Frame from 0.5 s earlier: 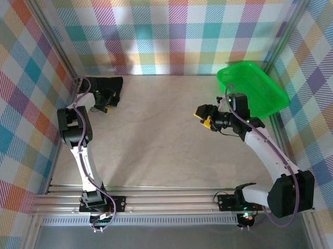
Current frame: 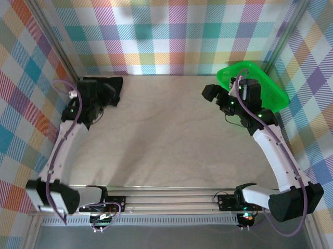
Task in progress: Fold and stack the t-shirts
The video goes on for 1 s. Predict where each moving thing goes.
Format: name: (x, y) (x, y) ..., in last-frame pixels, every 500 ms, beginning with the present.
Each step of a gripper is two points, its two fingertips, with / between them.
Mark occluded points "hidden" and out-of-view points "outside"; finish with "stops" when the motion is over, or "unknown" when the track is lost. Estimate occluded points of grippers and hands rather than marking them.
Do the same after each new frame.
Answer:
robot's left gripper: (97, 108)/(109, 92) (91, 145)/(109, 139) (99, 126)/(116, 121)
robot's right gripper: (204, 91)/(217, 101) (225, 130)/(244, 134) (225, 118)/(242, 121)

